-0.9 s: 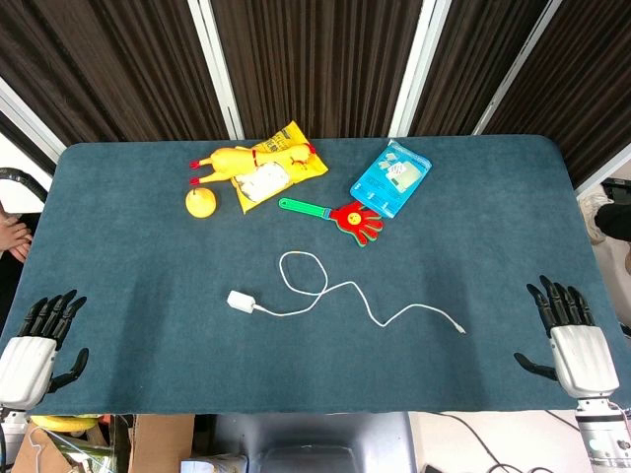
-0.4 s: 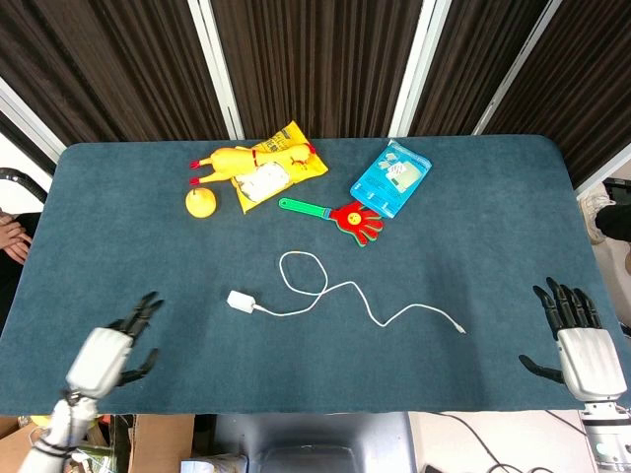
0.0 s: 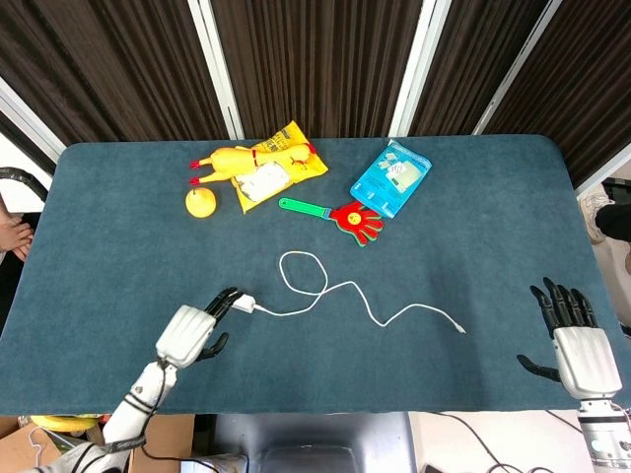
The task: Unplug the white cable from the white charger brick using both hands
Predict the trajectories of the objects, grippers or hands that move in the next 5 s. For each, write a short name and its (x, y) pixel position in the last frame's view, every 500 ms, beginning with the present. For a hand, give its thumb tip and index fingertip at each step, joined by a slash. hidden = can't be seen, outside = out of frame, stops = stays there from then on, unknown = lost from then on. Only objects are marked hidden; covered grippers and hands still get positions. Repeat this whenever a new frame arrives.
white charger brick: (241, 302) (241, 302) (242, 302) (249, 306) (254, 320) (254, 313) stops
left robot hand: (227, 333)/(243, 294) (239, 315)/(252, 284) (240, 312)/(249, 290) (248, 314)/(253, 295) (252, 328)/(257, 308) (253, 321)/(258, 301) stops
right robot hand: (518, 356)/(530, 286) (520, 356)/(533, 286) (518, 357)/(531, 287) (502, 354)/(513, 284) (435, 337)/(441, 272) (352, 325)/(353, 284) (292, 319)/(291, 296) (275, 315)/(276, 300) (271, 315)/(273, 303) stops

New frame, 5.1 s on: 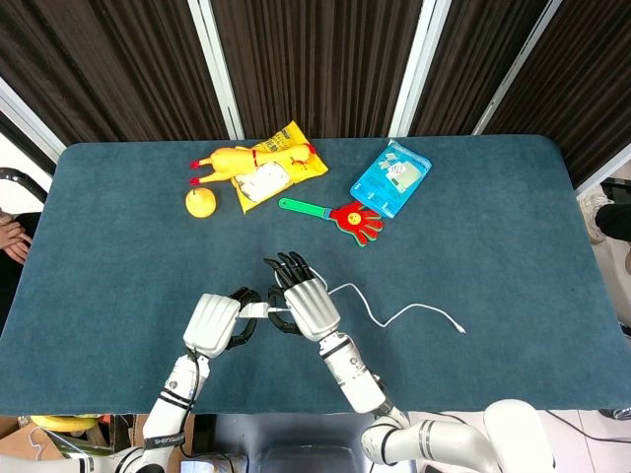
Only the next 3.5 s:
white charger brick: (253, 310) (252, 311) (252, 310) (246, 305) (230, 299) (225, 305) stops
white cable: (352, 296) (352, 296) (352, 295) (353, 293) (360, 290) (371, 285) stops
left robot hand: (254, 318)/(259, 300) (254, 319)/(259, 300) (253, 318)/(259, 299) (246, 313)/(253, 295) (231, 307)/(236, 288) (224, 314)/(232, 293) (209, 317)/(221, 285) (172, 325)/(184, 280)
right robot hand: (269, 314)/(272, 305) (268, 314)/(271, 305) (270, 313)/(274, 304) (282, 309)/(287, 301) (320, 300)/(324, 292) (349, 291)/(347, 276) (370, 305)/(357, 253) (428, 330)/(418, 262)

